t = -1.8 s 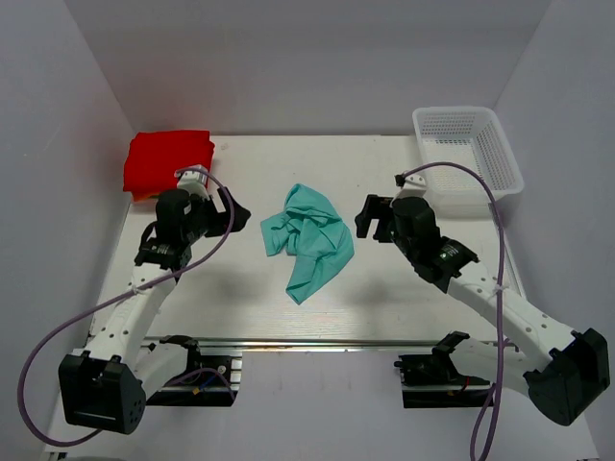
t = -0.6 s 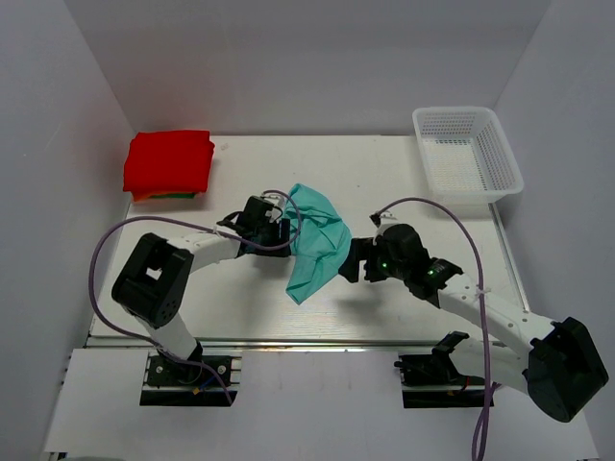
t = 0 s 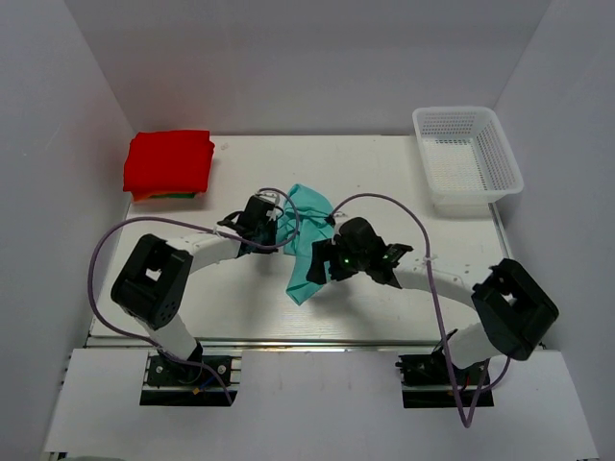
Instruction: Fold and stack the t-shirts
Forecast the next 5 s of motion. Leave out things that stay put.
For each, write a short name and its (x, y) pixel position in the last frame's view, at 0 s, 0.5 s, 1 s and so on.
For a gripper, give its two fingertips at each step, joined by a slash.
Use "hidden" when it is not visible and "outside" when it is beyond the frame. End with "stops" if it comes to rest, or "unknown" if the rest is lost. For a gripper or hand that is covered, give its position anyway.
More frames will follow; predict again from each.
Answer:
teal t-shirt: (311, 240) (310, 243) (308, 246) (299, 238) (309, 200) (316, 191) (315, 214) (320, 234) stops
robot's left gripper: (273, 247)/(273, 247) (273, 242)/(273, 242) (273, 235)/(273, 235) (248, 200)/(248, 200) (184, 166)/(184, 166) (135, 182)/(135, 182) (149, 179)/(149, 179) (204, 209)/(204, 209) (206, 198)/(232, 190) (247, 220)/(276, 221) (308, 294)/(331, 307)
robot's right gripper: (307, 276)/(328, 270) (299, 269)/(316, 266) (306, 268)/(306, 268) (342, 214)/(342, 214) (416, 171)/(416, 171) (488, 174)/(488, 174) (463, 170)/(463, 170) (414, 205)/(414, 205) (386, 192)/(415, 194) (381, 202)/(411, 205) (386, 221)/(415, 226)

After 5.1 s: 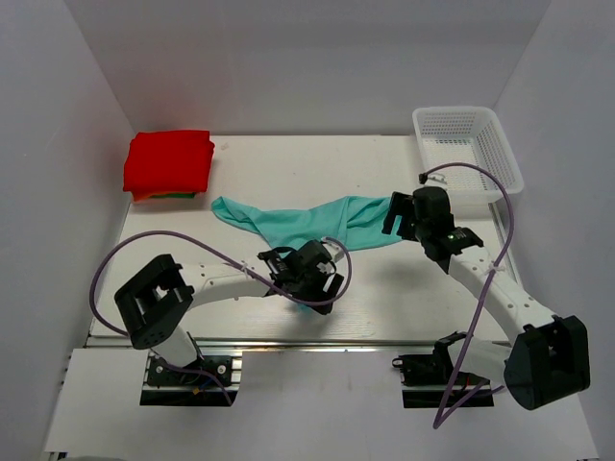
teal t-shirt: (320, 237) (320, 237) (318, 227) (317, 222) (317, 218) (318, 218) (318, 213) (317, 177) (327, 180) (336, 210) (340, 227)
robot's left gripper: (308, 295)/(330, 309) (304, 301)/(310, 304) (315, 260)/(315, 260) (267, 179)/(267, 179) (246, 176)/(246, 176) (245, 180)/(245, 180) (241, 179)/(241, 179) (196, 140)/(196, 140) (132, 139)/(132, 139) (197, 171)/(197, 171) (230, 199)/(230, 199)
robot's right gripper: (386, 221)/(416, 227) (387, 223)/(417, 229) (380, 234)/(407, 238) (363, 238)/(386, 238) (385, 231)/(409, 234) (374, 190)/(398, 199) (390, 213)/(390, 213) (434, 158)/(434, 158) (477, 145)/(477, 145) (437, 151)/(437, 151) (392, 159)/(392, 159)

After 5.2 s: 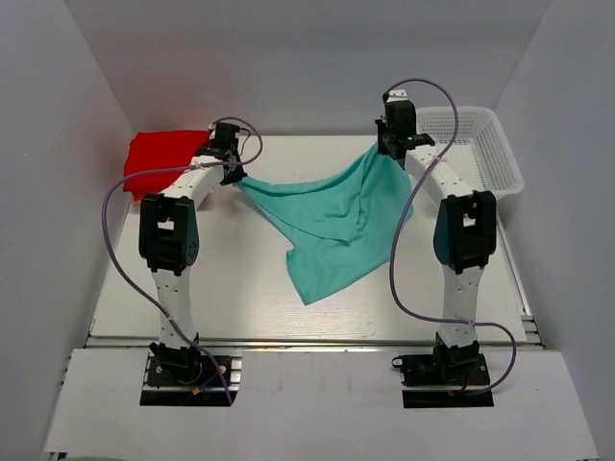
teal t-shirt: (339, 218) (332, 204) (332, 204) (332, 205) (331, 231) (331, 239) (331, 239) (331, 239) (325, 237) (315, 230) (312, 229)
robot's left gripper: (234, 181)/(234, 181) (222, 184)/(247, 174) (263, 183)/(288, 181) (265, 199)/(289, 197) (261, 248)/(289, 248) (325, 228)/(351, 241) (339, 238)/(353, 248) (342, 238)/(342, 238) (298, 185)/(298, 185) (250, 162)/(250, 162) (218, 151)/(242, 155)
robot's right gripper: (386, 144)/(386, 144) (363, 145)/(390, 141) (313, 235)/(334, 228) (316, 265)/(338, 261) (350, 282)/(377, 280) (390, 261)/(421, 269) (412, 260)/(443, 273) (401, 262)/(433, 270) (352, 265)/(378, 264) (355, 260)/(381, 263) (370, 263)/(398, 268)

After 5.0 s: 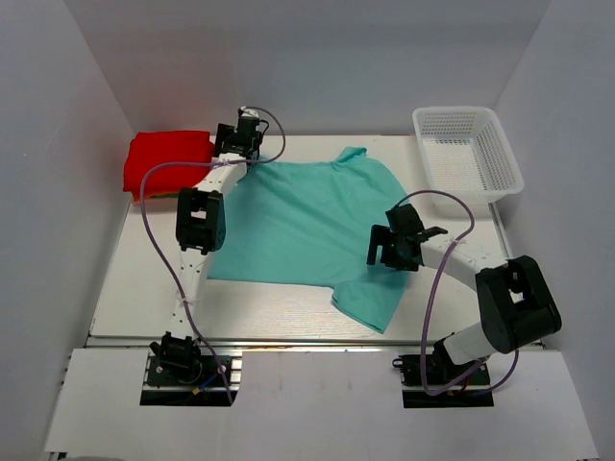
teal t-shirt: (312, 230) (313, 229) (313, 229) (313, 229) (313, 229) (313, 231) (314, 235) (314, 233) (315, 223) (316, 215) (315, 213)
robot's left gripper: (218, 150)/(242, 155) (224, 140)/(253, 141) (199, 271)/(228, 259) (195, 281)/(211, 268) (208, 275)/(208, 275) (208, 273)/(208, 273) (205, 280)/(205, 280) (214, 264)/(214, 264) (215, 226)/(215, 226) (215, 202)/(215, 202) (219, 194)/(219, 194)
robot's right gripper: (369, 263)/(397, 267) (371, 249)/(400, 252) (362, 274)/(389, 271) (357, 310)/(385, 304) (363, 313)/(392, 310) (374, 322)/(383, 321) (382, 328)/(382, 328) (380, 304)/(380, 304) (390, 257)/(390, 257) (395, 234)/(395, 234) (392, 216)/(396, 217)

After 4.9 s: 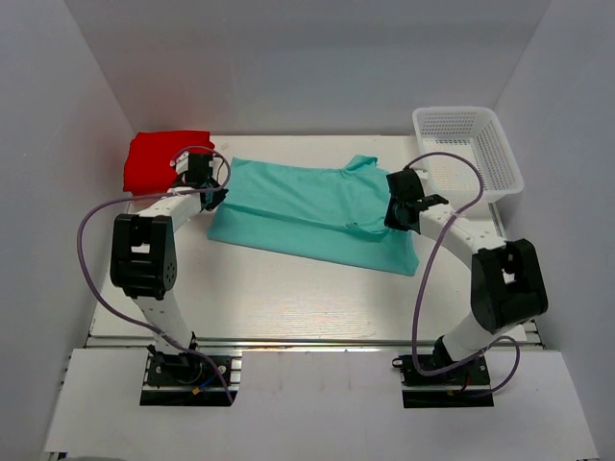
teal t-shirt: (316, 213) (313, 210) (310, 208) (310, 208) (310, 208) (310, 209) (311, 236) (310, 252) stops
robot's left gripper: (219, 199)/(219, 199) (206, 179)/(228, 162) (234, 219)/(258, 206) (236, 223)/(260, 211) (236, 223)/(259, 211) (236, 223)/(259, 212) (232, 252)/(257, 242) (219, 267)/(246, 255) (198, 225)/(223, 209) (194, 220)/(217, 205) (196, 213)/(218, 198)
robot's right gripper: (394, 223)/(395, 223) (372, 196)/(398, 202) (343, 236)/(367, 237) (336, 230)/(360, 231) (334, 185)/(358, 186) (350, 219)/(375, 221) (361, 263)/(385, 270) (364, 271)/(389, 275) (345, 198)/(370, 201) (331, 177)/(355, 179) (333, 169)/(357, 166)

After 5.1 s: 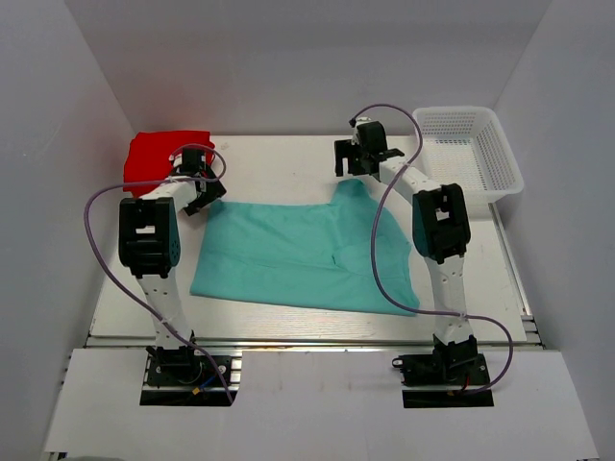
folded red t-shirt: (168, 162) (169, 163) (170, 165) (173, 169) (175, 174) (177, 179) (177, 178) (177, 178) (178, 179) stops
robot's left gripper: (198, 210)/(219, 197) (212, 201)/(213, 200) (214, 204)/(214, 204) (212, 199)/(212, 199) (210, 208)/(210, 208) (212, 205)/(212, 205) (212, 194)/(212, 194) (207, 211)/(230, 200) (206, 202)/(232, 194) (223, 205)/(248, 201) (234, 191)/(258, 189)
robot's right gripper: (338, 170)/(362, 168) (352, 172)/(371, 172) (354, 182)/(354, 182) (361, 180)/(361, 180) (371, 206)/(371, 206) (368, 205)/(368, 205) (365, 200)/(365, 200) (364, 201)/(364, 201) (364, 199)/(364, 199) (363, 201)/(363, 201) (380, 205)/(380, 205)

